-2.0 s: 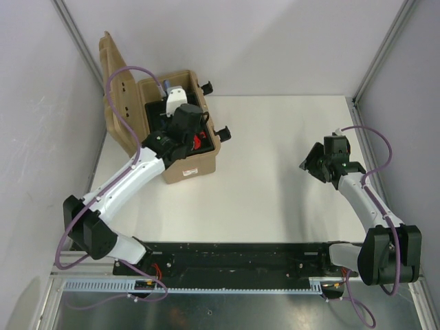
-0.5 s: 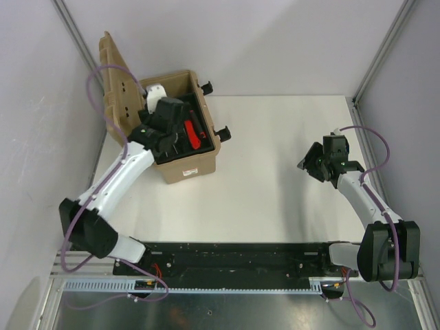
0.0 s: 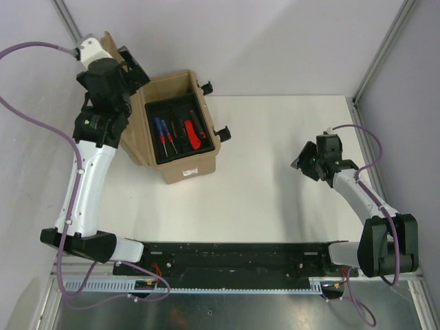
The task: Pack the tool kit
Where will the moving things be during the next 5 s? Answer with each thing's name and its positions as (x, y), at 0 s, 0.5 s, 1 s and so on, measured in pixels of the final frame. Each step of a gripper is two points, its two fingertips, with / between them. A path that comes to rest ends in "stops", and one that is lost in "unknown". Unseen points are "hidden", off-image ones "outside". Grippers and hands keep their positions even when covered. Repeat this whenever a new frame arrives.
tan plastic toolbox: (164, 122) (164, 122) (164, 122) (164, 122) (164, 122) (164, 122) (164, 122) (170, 125) (178, 132) (188, 135) (193, 137)
robot's left gripper: (109, 82)/(135, 66) (93, 87)/(115, 71) (106, 77)/(121, 71) (110, 76)/(116, 74) (110, 77)/(115, 76) (110, 77)/(117, 76) (111, 79)/(119, 77) (122, 82)/(130, 82) (136, 87)/(144, 87) (171, 92)/(178, 92) (183, 116)/(188, 116)
robot's right gripper: (293, 165)/(304, 171) (281, 163)/(292, 169) (275, 165)/(286, 171) (246, 148)/(256, 151) (212, 131)/(220, 130) (209, 132)/(219, 130) (208, 138)/(214, 135) (214, 152)/(219, 150) (223, 161)/(232, 158) (250, 124)/(262, 126) (259, 129)/(271, 132)

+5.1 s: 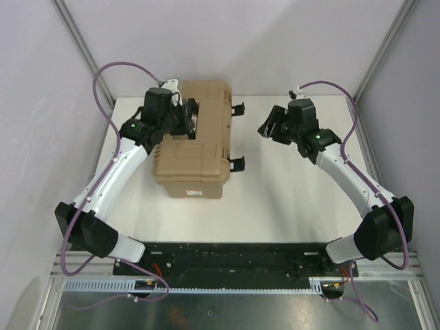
robot's left gripper: (188, 124)/(193, 124) (196, 126)/(206, 126) (202, 148)/(220, 153) (205, 152)/(221, 156) (205, 150)/(218, 152) (207, 151)/(212, 151) (217, 152)/(220, 152) stops
robot's right gripper: (260, 130)/(272, 134) (262, 151)/(276, 157) (250, 169)/(262, 179) (232, 164)/(241, 172) (234, 165)/(240, 173) (234, 177)/(235, 186) (233, 165)/(231, 173) (231, 163)/(229, 171) (234, 164)/(231, 171) (237, 163)/(236, 170) (239, 152)/(238, 159)

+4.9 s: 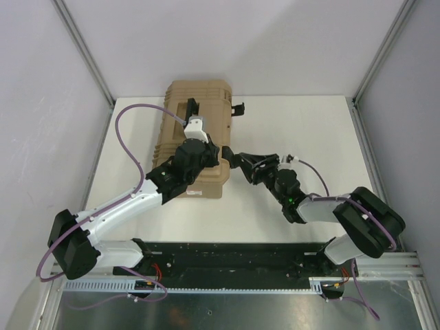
robot's left gripper: (216, 152)/(218, 152) (216, 152)/(218, 152) (216, 152)/(218, 152) (216, 152)/(218, 151) (217, 152)/(218, 152) (218, 152)/(219, 152) (221, 152)/(223, 152) (222, 152)/(223, 152) (221, 152)/(222, 151) (214, 151)/(216, 151) (201, 150)/(219, 150)
robot's right gripper: (240, 154)/(238, 161) (238, 152)/(238, 161) (231, 154)/(236, 167) (227, 156)/(234, 169) (228, 156)/(237, 168) (230, 156)/(240, 167) (233, 157)/(244, 168) (234, 155)/(249, 164) (235, 152)/(250, 160) (243, 150)/(256, 155) (256, 161)/(259, 162)

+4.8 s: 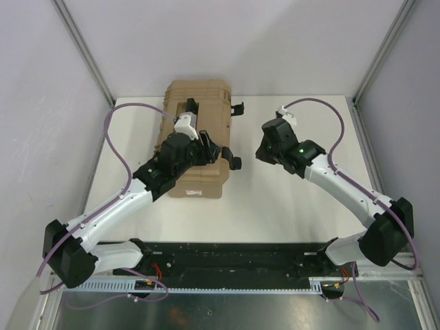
tan plastic toolbox: (194, 138) (194, 138) (194, 138) (194, 138) (194, 138) (194, 138) (194, 138) (194, 138) (194, 139) (195, 139) (206, 145)
robot's left gripper: (207, 150)/(220, 149) (184, 152)/(205, 152) (178, 155)/(199, 154) (183, 155)/(201, 152) (194, 156)/(208, 153) (199, 156)/(212, 154) (190, 158)/(206, 157) (159, 127)/(184, 122) (156, 118)/(174, 109) (167, 116)/(179, 113) (189, 116)/(201, 117)
robot's right gripper: (257, 153)/(261, 154) (246, 163)/(251, 164) (243, 162)/(247, 162) (242, 165)/(244, 165) (240, 170)/(240, 170) (230, 172)/(231, 172) (244, 167)/(246, 168) (259, 143)/(266, 148) (265, 140)/(271, 145) stops

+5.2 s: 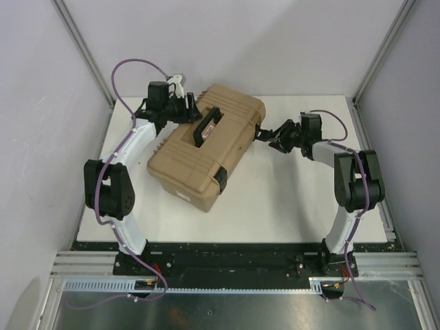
tan plastic toolbox: (207, 146) (207, 146) (207, 146) (207, 146) (207, 146) (210, 147) (218, 150) (225, 152) (228, 153) stops
robot's left gripper: (189, 116)/(201, 116) (189, 116)/(202, 116) (189, 116)/(202, 116) (189, 117)/(202, 116) (189, 117)/(202, 116) (189, 117)/(202, 116) (191, 119)/(203, 117) (204, 126)/(213, 121) (207, 127)/(214, 123) stops
robot's right gripper: (266, 138)/(270, 144) (261, 135)/(265, 144) (262, 131)/(263, 138) (260, 130)/(263, 139) (263, 133)/(269, 144) (275, 132)/(282, 140) (276, 141)/(279, 143) (285, 142)/(288, 143) (288, 145)/(290, 145) (291, 146)/(293, 147) (294, 136)/(296, 138)

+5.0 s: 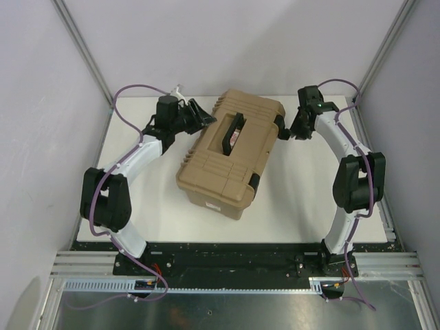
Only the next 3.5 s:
robot's left gripper: (209, 128)/(216, 124) (210, 128)/(217, 124) (210, 128)/(217, 124) (211, 128)/(217, 125) (213, 127)/(219, 125) (208, 124)/(219, 121) (170, 136)/(189, 129) (132, 145)/(156, 137)
robot's right gripper: (294, 137)/(296, 138) (293, 136)/(295, 137) (291, 136)/(293, 137) (289, 138)/(290, 138) (281, 139)/(282, 139) (282, 137)/(288, 141) (327, 135)/(345, 150) (358, 139)/(378, 160)

